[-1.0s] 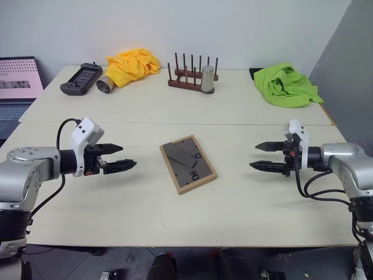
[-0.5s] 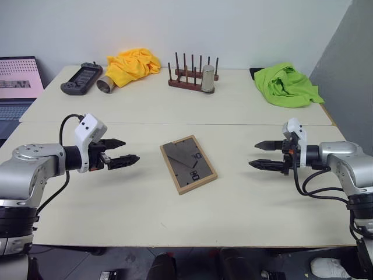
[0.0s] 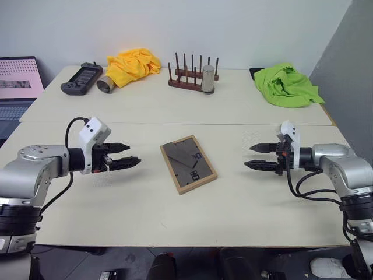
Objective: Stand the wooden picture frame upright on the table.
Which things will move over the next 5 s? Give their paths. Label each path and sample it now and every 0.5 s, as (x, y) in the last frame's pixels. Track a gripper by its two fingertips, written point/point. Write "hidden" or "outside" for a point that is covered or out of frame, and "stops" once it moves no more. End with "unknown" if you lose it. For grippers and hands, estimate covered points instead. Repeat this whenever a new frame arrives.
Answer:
wooden picture frame: (188, 164) (188, 164) (188, 165) (186, 166) (186, 166) (184, 165) (181, 161) (192, 154) (192, 149) stops
left gripper: (141, 160)/(131, 147) (159, 159)/(157, 155) (165, 157)/(164, 156) (164, 162)/(163, 161) (160, 173)/(159, 174) (173, 171)/(168, 174) (178, 174)/(174, 177) (184, 170)/(180, 173) (187, 166)/(183, 169) stops
right gripper: (244, 163)/(249, 148) (224, 165)/(225, 162) (214, 175)/(215, 173) (215, 176)/(215, 175) (216, 170)/(217, 169) (203, 172)/(204, 171) (198, 171)/(198, 170) (210, 169)/(212, 167) (196, 156)/(202, 146) (187, 152)/(197, 135) (197, 158)/(203, 144)

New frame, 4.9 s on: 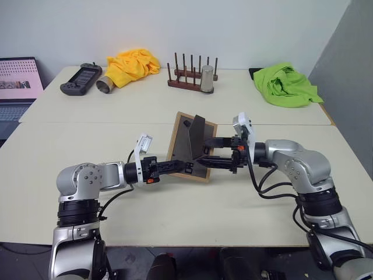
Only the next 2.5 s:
wooden picture frame: (192, 147) (193, 149) (195, 152) (196, 144) (198, 134) (199, 131)
left gripper: (187, 165)/(184, 169) (188, 166)/(184, 170) (189, 168)/(185, 172) (184, 163)/(176, 163) (174, 157)/(160, 149) (169, 156)/(152, 143)
right gripper: (196, 160)/(203, 143) (201, 146)/(206, 146) (206, 132)/(209, 149) (206, 137)/(209, 147) (204, 142)/(208, 143) (202, 147)/(207, 142)

